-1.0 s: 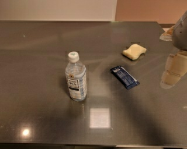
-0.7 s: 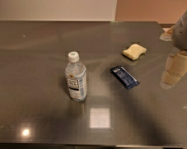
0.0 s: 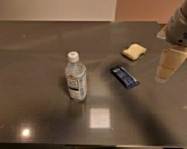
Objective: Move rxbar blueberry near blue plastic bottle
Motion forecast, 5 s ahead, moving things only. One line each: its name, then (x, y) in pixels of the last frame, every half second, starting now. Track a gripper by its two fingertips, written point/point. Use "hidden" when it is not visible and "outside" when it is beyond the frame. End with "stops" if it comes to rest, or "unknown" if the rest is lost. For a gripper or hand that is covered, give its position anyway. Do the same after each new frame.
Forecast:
robot gripper: (160, 81)/(158, 36) (148, 77)/(154, 38) (132, 77)/(144, 45) (121, 79)/(134, 51) (118, 81)/(131, 56) (115, 83)/(129, 60) (114, 84)/(129, 62) (113, 84)/(129, 64) (114, 84)/(130, 68) (119, 82)/(128, 73) (121, 82)/(127, 75)

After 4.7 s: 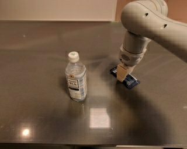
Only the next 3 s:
dark blue snack bar: (125, 77) (125, 78) (121, 82) (113, 87) (104, 93) (102, 95) (102, 94)
robot gripper: (120, 81)/(127, 74) (121, 82)/(127, 75) (117, 85)/(123, 79) (111, 91)/(115, 84) (102, 97)/(105, 90) (100, 99)/(103, 92) (100, 99)/(103, 91)

